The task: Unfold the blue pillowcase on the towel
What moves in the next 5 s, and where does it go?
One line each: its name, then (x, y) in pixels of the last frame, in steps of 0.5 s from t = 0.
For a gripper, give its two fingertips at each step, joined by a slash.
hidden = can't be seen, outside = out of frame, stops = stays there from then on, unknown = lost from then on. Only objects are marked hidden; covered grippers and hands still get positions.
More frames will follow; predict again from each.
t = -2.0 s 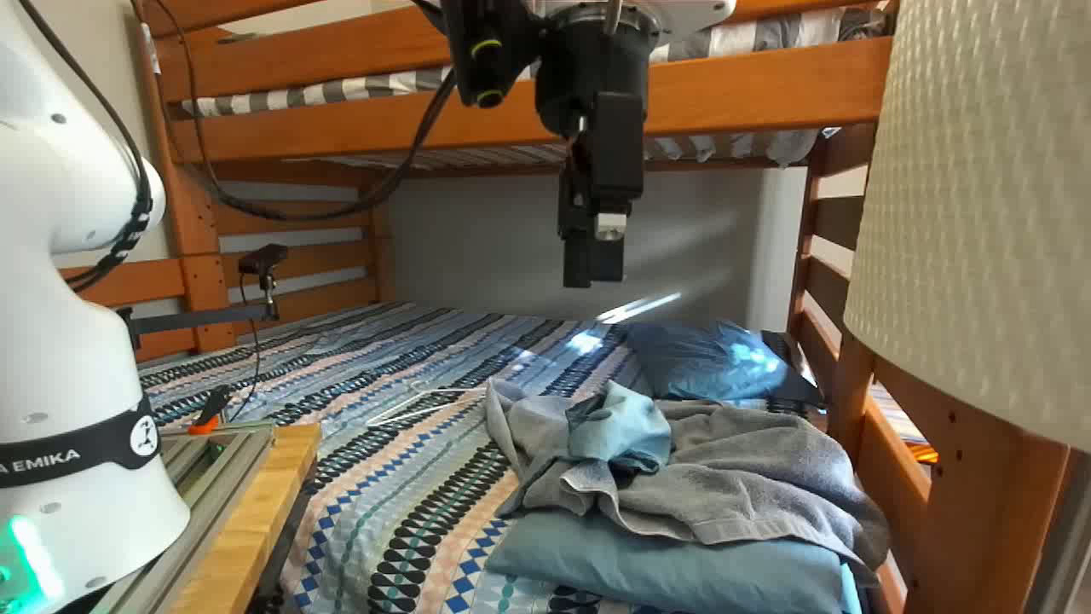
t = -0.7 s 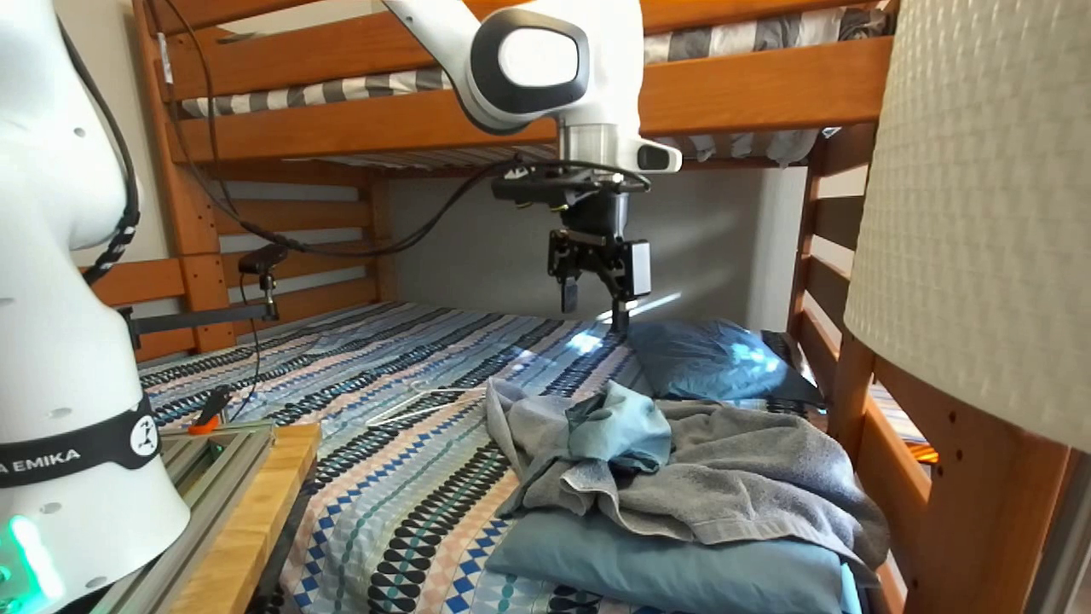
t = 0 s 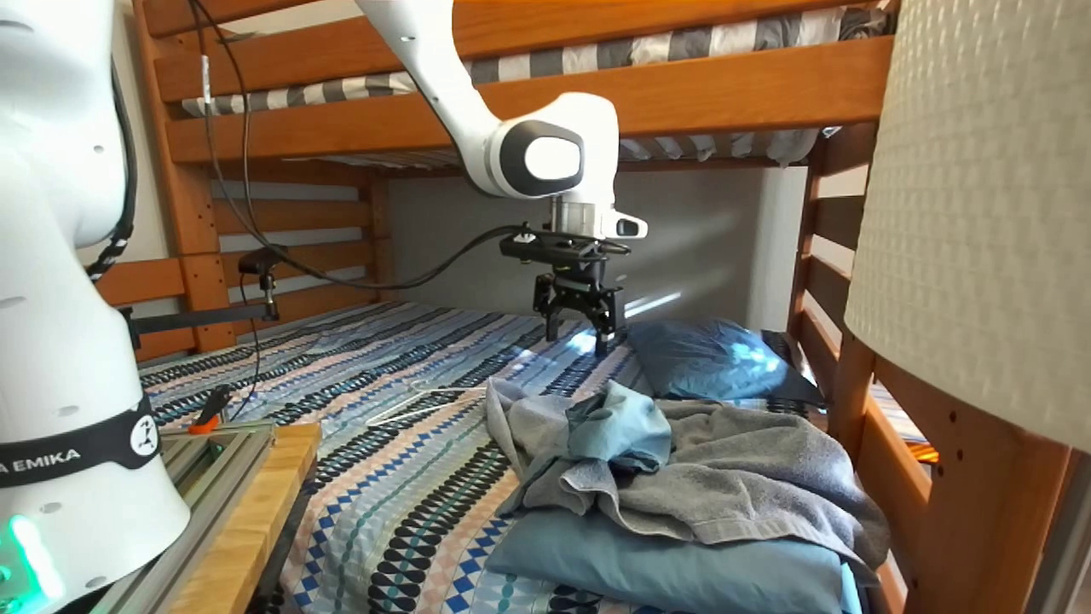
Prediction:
light blue pillowcase: (610, 433) (610, 433) (610, 433) (610, 433) (611, 434) (612, 435) (612, 435) (612, 435) (626, 410) (637, 384) (642, 373)
gripper: (601, 355)/(556, 341) (582, 358)/(537, 345) (577, 362)/(534, 348) (577, 371)/(536, 359) (587, 400)/(549, 384) (597, 410)/(566, 398) (592, 412)/(582, 408) (597, 405)/(596, 405) (639, 324)/(638, 324) (675, 258)/(675, 259) (669, 208)/(668, 209)

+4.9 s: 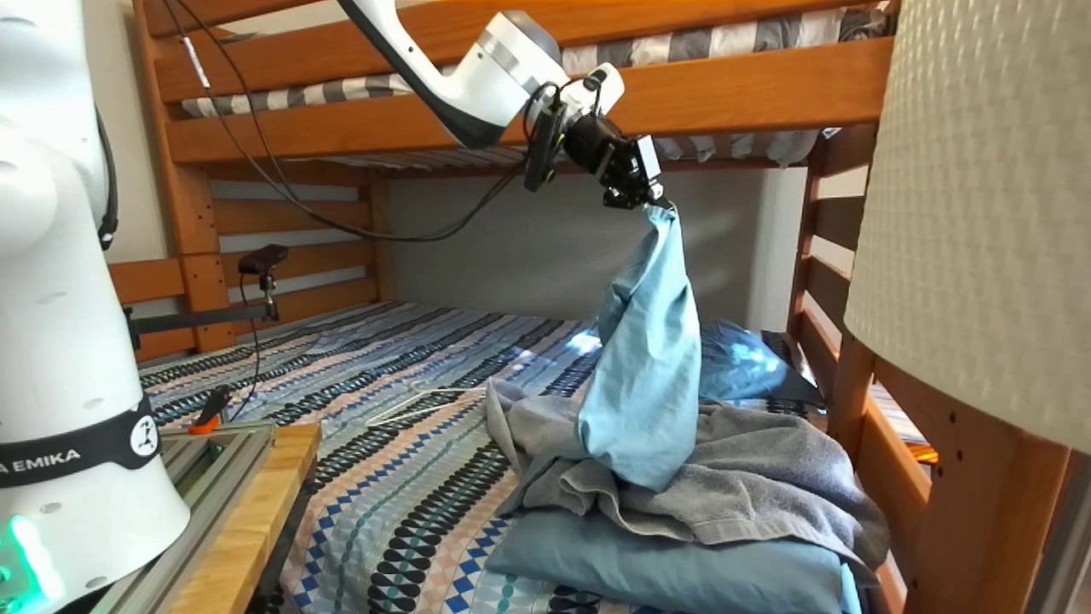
light blue pillowcase: (643, 375) (636, 357) (630, 347) (633, 352) (647, 377) (649, 420) (645, 468) (646, 486) (648, 501) stops
gripper: (672, 210)/(671, 211) (659, 198)/(658, 199) (647, 189)/(646, 190) (651, 178)/(650, 179) (661, 229)/(661, 229) (649, 259)/(648, 259) (671, 257)/(667, 251) (637, 260)/(622, 246) (567, 320)/(540, 302) (566, 394)/(530, 371) (606, 405)/(561, 391)

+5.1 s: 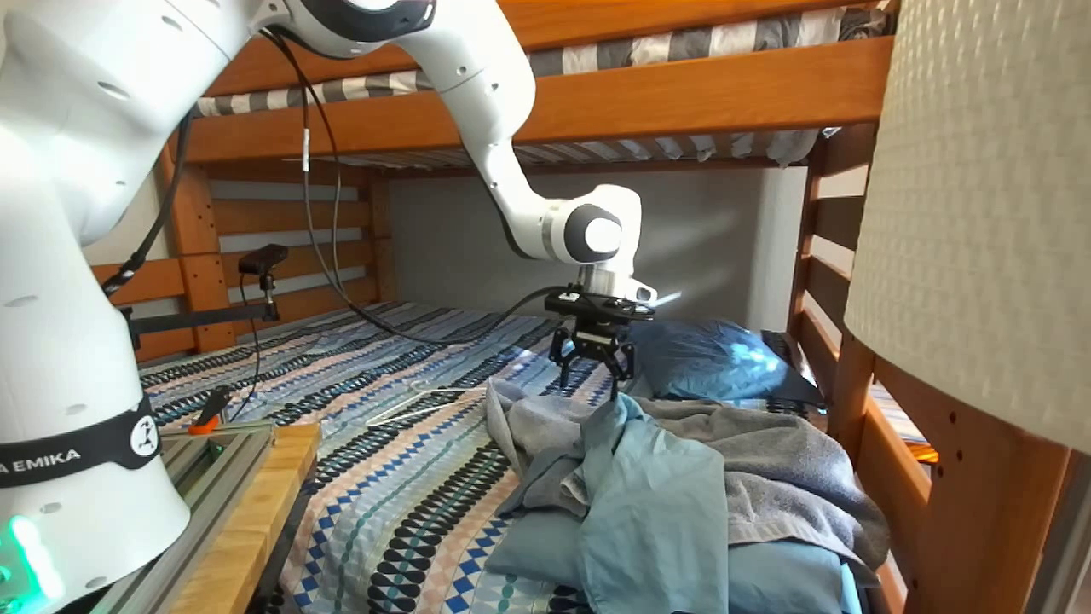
light blue pillowcase: (649, 508) (649, 508) (649, 508) (649, 507) (641, 495) (627, 450) (613, 406) (599, 384) (586, 406) (574, 428) (571, 431)
gripper: (614, 399)/(567, 387) (641, 381)/(594, 377) (640, 409)/(602, 404) (630, 411)/(618, 409) (632, 362)/(631, 362) (642, 249)/(641, 249) (618, 155)/(617, 155) (588, 222)/(587, 222) (578, 315)/(577, 315) (542, 356)/(541, 356) (529, 369)/(517, 367)

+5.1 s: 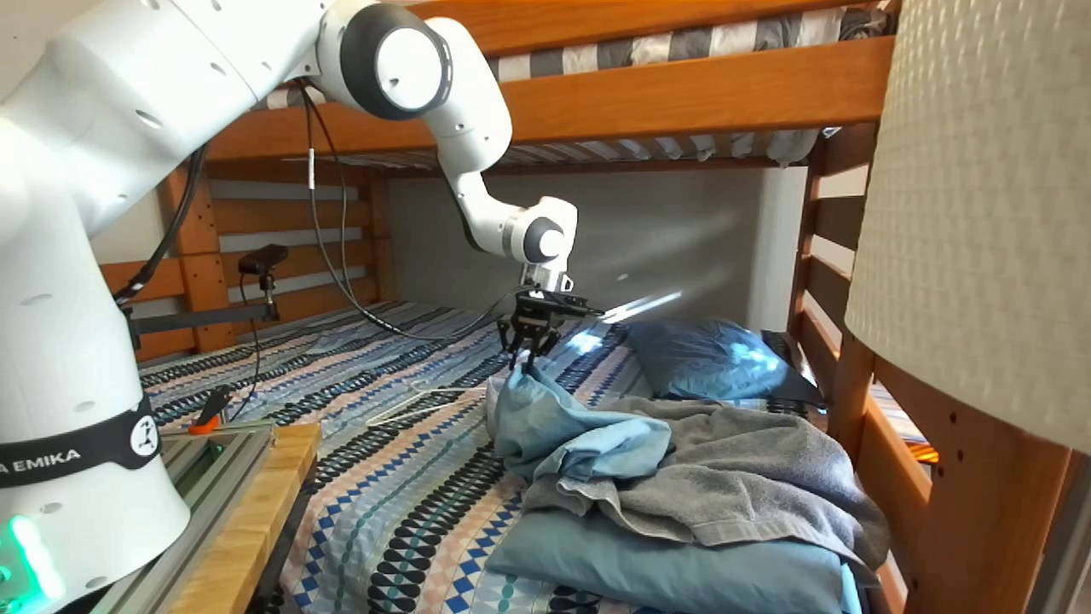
light blue pillowcase: (571, 432) (564, 444) (563, 445) (563, 445) (563, 445) (568, 434) (576, 414) (584, 395) (599, 405) (605, 458) (609, 501)
gripper: (529, 370)/(515, 368) (573, 366)/(536, 362) (635, 377)/(588, 369) (635, 415)/(589, 399) (607, 433)/(581, 421) (592, 432)/(589, 431) (615, 399)/(614, 399) (636, 290)/(635, 290) (629, 232)/(629, 232) (613, 259)/(603, 263) (607, 299)/(573, 299)

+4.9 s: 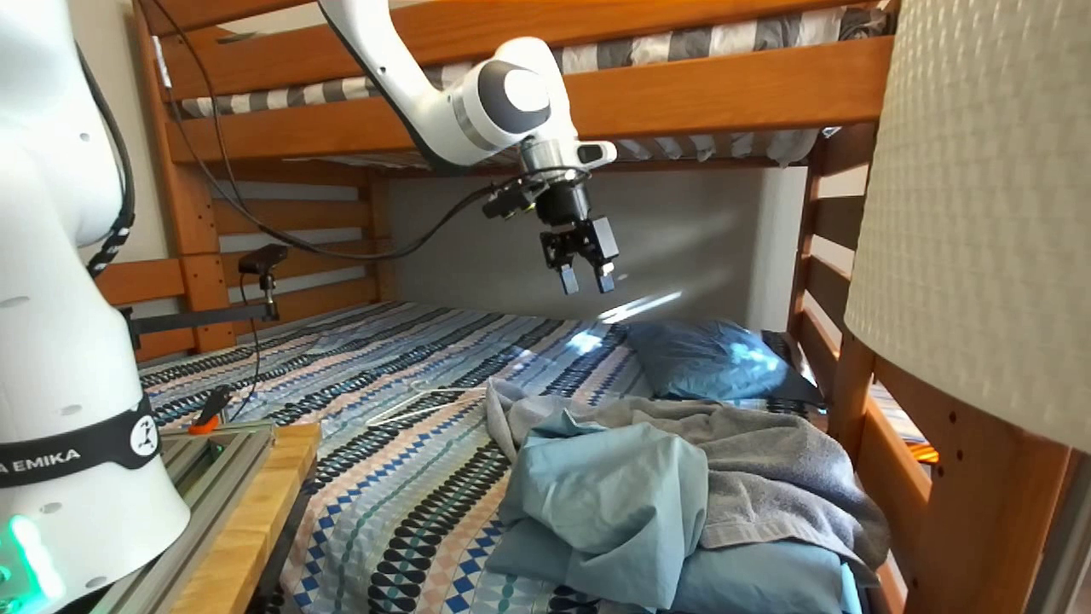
light blue pillowcase: (609, 501) (609, 501) (609, 501) (609, 501) (609, 501) (609, 501) (608, 499) (608, 480) (607, 460) (597, 488) (595, 493)
gripper: (609, 291)/(577, 292) (591, 356)/(553, 345) (594, 396)/(555, 377) (612, 422)/(580, 396) (624, 438)/(596, 409) (609, 444)/(595, 428) (596, 430)/(595, 430) (575, 346)/(574, 346) (562, 288)/(561, 288) (571, 295)/(552, 295) (629, 328)/(587, 325)

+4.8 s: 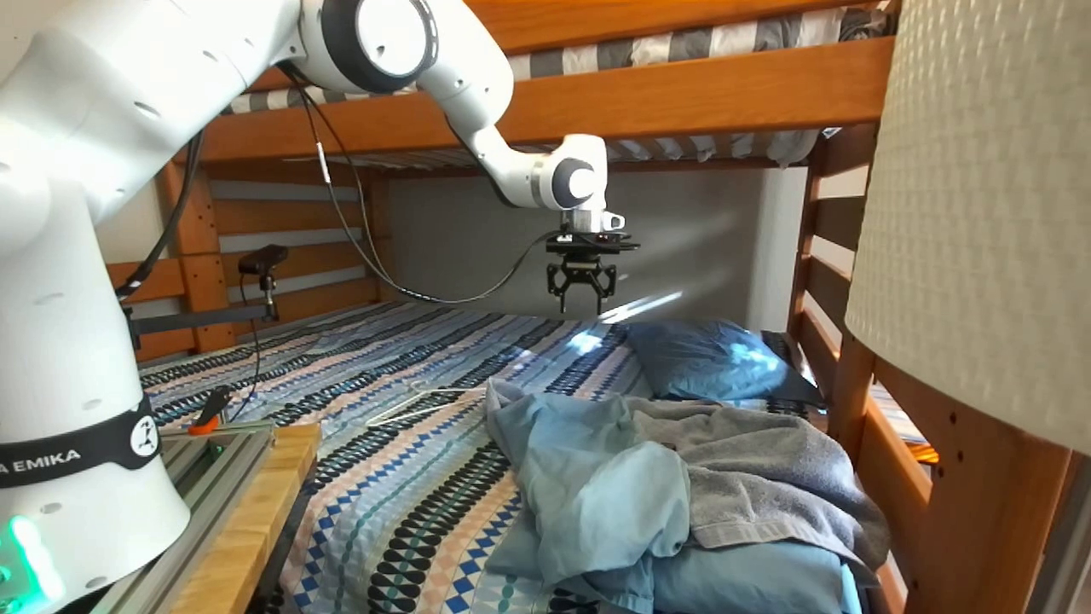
gripper: (600, 312)/(567, 311) (663, 363)/(617, 355) (654, 428)/(606, 406) (644, 441)/(591, 421) (664, 422)/(608, 410) (670, 425)/(613, 413) (654, 433)/(598, 421) (677, 437)/(620, 426) (678, 437)/(621, 426) (692, 450)/(634, 437) (692, 465)/(657, 457)

